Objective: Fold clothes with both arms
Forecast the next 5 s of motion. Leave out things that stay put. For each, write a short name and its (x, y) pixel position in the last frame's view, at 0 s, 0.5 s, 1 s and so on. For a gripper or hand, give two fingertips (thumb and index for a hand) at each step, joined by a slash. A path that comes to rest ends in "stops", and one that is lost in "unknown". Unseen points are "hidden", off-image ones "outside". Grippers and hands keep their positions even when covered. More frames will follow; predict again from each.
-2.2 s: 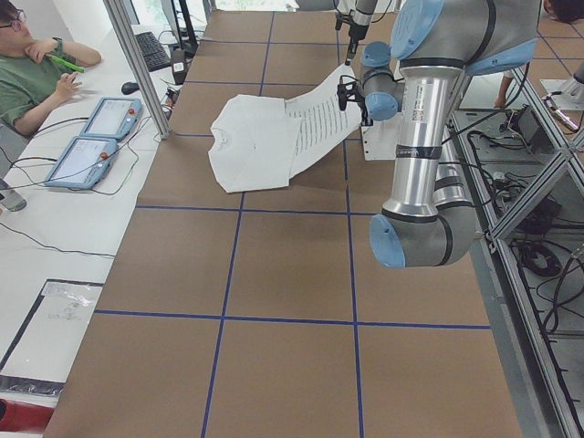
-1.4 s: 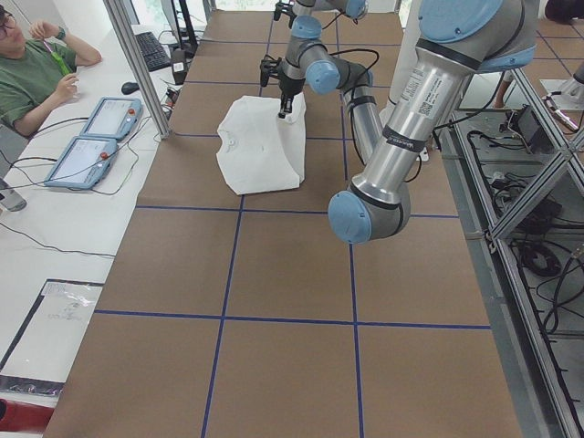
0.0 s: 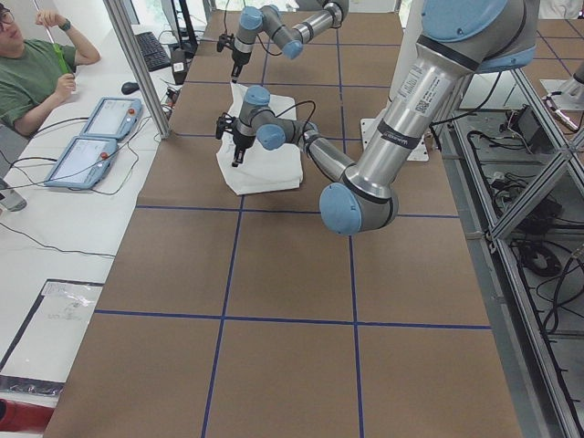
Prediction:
white T-shirt: (260, 143) (260, 143) (260, 144) (259, 145) (259, 145) (259, 145) (259, 145) (259, 146) (258, 148) (257, 150) (246, 164)
green grabber stick: (53, 42) (53, 42) (47, 34) (41, 26) (52, 42) (51, 43) (48, 42) (46, 39) (43, 31) (41, 23) (50, 42)
hand on the right: (44, 24)/(36, 22) (47, 25)/(40, 22) (43, 29)/(34, 27) (38, 34)/(28, 32) (38, 34)/(26, 32) (37, 28)/(26, 24) (36, 22)/(26, 16) (35, 20)/(26, 13) (35, 23)/(26, 17) stops
robot's left gripper: (234, 168)/(235, 167) (234, 171)/(234, 170) (236, 170)/(238, 158) (262, 169)/(265, 149) (296, 171)/(295, 151) (303, 178)/(301, 160) (303, 180)/(301, 165) (300, 179)/(299, 167) (297, 174)/(297, 173) (284, 182)/(284, 182) (239, 202)/(239, 202)

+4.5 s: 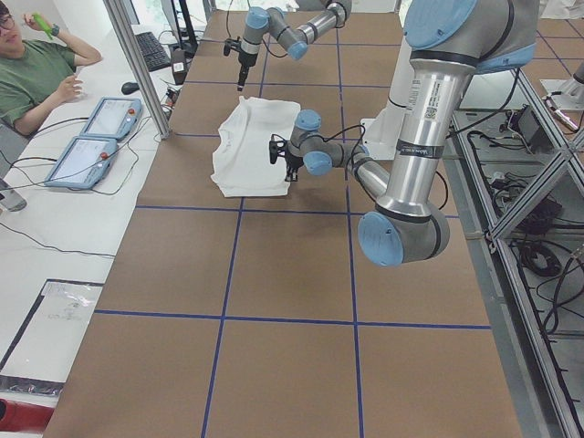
white T-shirt: (256, 150) (246, 165) (237, 170) (230, 174) (222, 177) stops
green grabber stick: (41, 23) (50, 44) (51, 44) (52, 42) (52, 40) (55, 39) (58, 38) (56, 40) stops
hand on the right: (36, 27)/(26, 21) (37, 24)/(29, 19) (39, 20)/(31, 15) (40, 15)/(33, 11) (42, 11)/(35, 6) (47, 9)/(41, 3) (54, 7)/(48, 1) (52, 7)/(47, 1) (50, 6)/(45, 2) stops
robot's left gripper: (282, 183)/(282, 183) (235, 203)/(235, 203) (187, 206)/(187, 206) (180, 196)/(185, 186) (189, 191)/(198, 173) stops
robot's right gripper: (240, 91)/(243, 80) (241, 92)/(244, 81) (242, 92)/(244, 81) (239, 101)/(243, 89) (232, 125)/(236, 112) (234, 138)/(238, 127) (236, 141)/(238, 133) (237, 141)/(239, 134) (238, 142)/(239, 135) stops

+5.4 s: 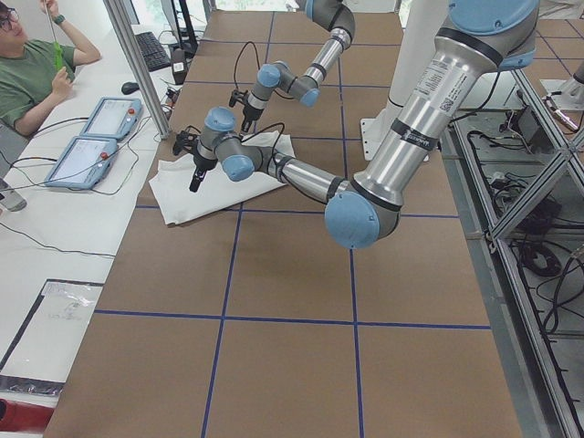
white T-shirt: (221, 178) (244, 162) (254, 152) (262, 143) (269, 135) stops
robot's left gripper: (193, 191)/(202, 172) (194, 188)/(203, 169) (197, 187)/(205, 168) (198, 186)/(207, 167) (202, 184)/(211, 165) (205, 185)/(214, 165) stops
robot's right gripper: (240, 138)/(240, 138) (265, 124)/(265, 124) (282, 112)/(282, 111) (292, 104)/(293, 103) (285, 111)/(286, 103) (257, 117)/(261, 102) (243, 118)/(245, 102) stops

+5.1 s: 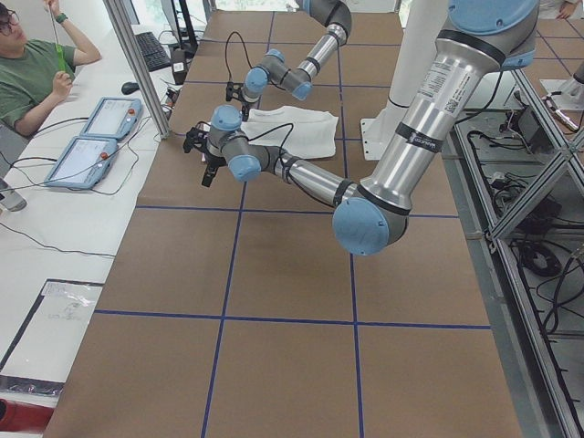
green grabber stick: (57, 39) (56, 40) (56, 40) (52, 42) (47, 45) (44, 38) (43, 27) (43, 23) (45, 22) (47, 22) (37, 32)
hand on the left: (63, 72)/(69, 76) (58, 70)/(65, 74) (53, 67)/(61, 73) (48, 69)/(56, 74) (44, 71)/(50, 75) (42, 68)/(49, 71) (41, 60)/(49, 62) (38, 54)/(48, 57) (34, 49)/(47, 55) (30, 44)/(45, 52) (19, 48)/(32, 52)
robot's left gripper: (207, 185)/(216, 166) (207, 185)/(216, 166) (207, 185)/(216, 165) (207, 185)/(216, 166) (207, 185)/(216, 166) (207, 185)/(216, 165) (207, 185)/(216, 165) (207, 184)/(216, 165) (209, 182)/(218, 162) (233, 173)/(238, 152) (285, 157)/(283, 135)
robot's right gripper: (243, 119)/(245, 101) (245, 108)/(243, 90) (245, 103)/(243, 85) (257, 115)/(258, 99) (275, 118)/(276, 101) (279, 117)/(279, 100) (281, 117)/(282, 99) (294, 107)/(293, 90) (297, 102)/(296, 85) (299, 100)/(298, 87) (302, 96)/(304, 89)

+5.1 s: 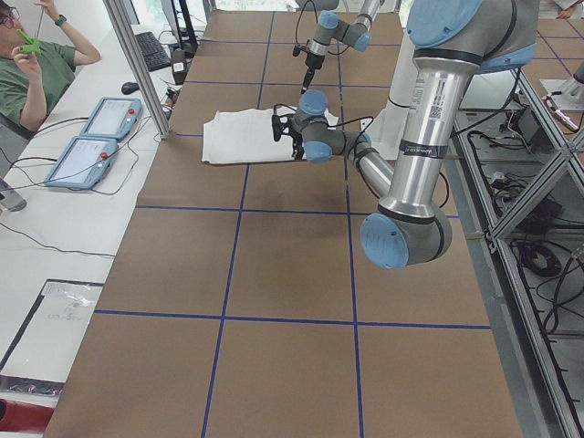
green grabber stick: (36, 34) (23, 35) (32, 31) (60, 22) (74, 20) (63, 31) (53, 41) (49, 39) stops
hand on the left: (17, 48)/(29, 52) (5, 53)/(15, 49) (38, 55)/(47, 64) (50, 75)/(62, 81) (56, 89)/(69, 91) (63, 87)/(76, 90) (71, 85)/(83, 89) (68, 87)/(79, 92) (54, 91)/(64, 96) (37, 94)/(47, 100) (25, 106)/(33, 113)
hand on the right: (44, 7)/(36, 4) (42, 8)/(35, 3) (43, 7)/(38, 2) (51, 8)/(45, 2) stops
robot's left gripper: (291, 156)/(289, 134) (314, 149)/(309, 128) (328, 155)/(322, 135) (331, 158)/(326, 138) (330, 158)/(325, 138) (329, 157)/(324, 139) (326, 148)/(326, 145) (326, 145)/(326, 144) stops
robot's right gripper: (302, 95)/(305, 89) (303, 95)/(306, 90) (303, 95)/(307, 90) (303, 95)/(307, 90) (303, 95)/(307, 90) (303, 95)/(307, 90) (304, 96)/(307, 91) (311, 102)/(319, 97) (320, 113)/(333, 110) (322, 117)/(336, 114) (323, 117)/(336, 114)

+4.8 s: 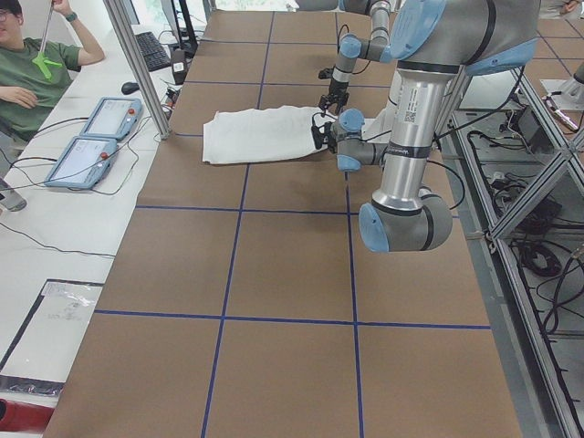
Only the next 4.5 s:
green grabber stick: (45, 41) (44, 38) (44, 35) (54, 34) (61, 32) (62, 29) stops
hand on the left: (27, 97)/(36, 103) (22, 120)/(28, 128) (16, 143)/(20, 152) (9, 155)/(13, 162) (8, 160)/(10, 166) (13, 155)/(16, 162) (16, 153)/(18, 161) (15, 154)/(18, 161) (13, 156)/(15, 163) (10, 158)/(13, 165)
hand on the right: (54, 7)/(48, 3) (47, 10)/(40, 4) (40, 13)/(32, 7) (39, 23)/(27, 20) (37, 30)/(24, 28) (34, 31)/(21, 29) stops
robot's right gripper: (323, 117)/(336, 114) (323, 118)/(336, 115) (323, 118)/(336, 115) (325, 119)/(337, 117) (326, 120)/(338, 117) (328, 121)/(340, 118) (327, 121)/(340, 118) (329, 121)/(334, 120) (329, 120)/(330, 120) (335, 107)/(336, 107)

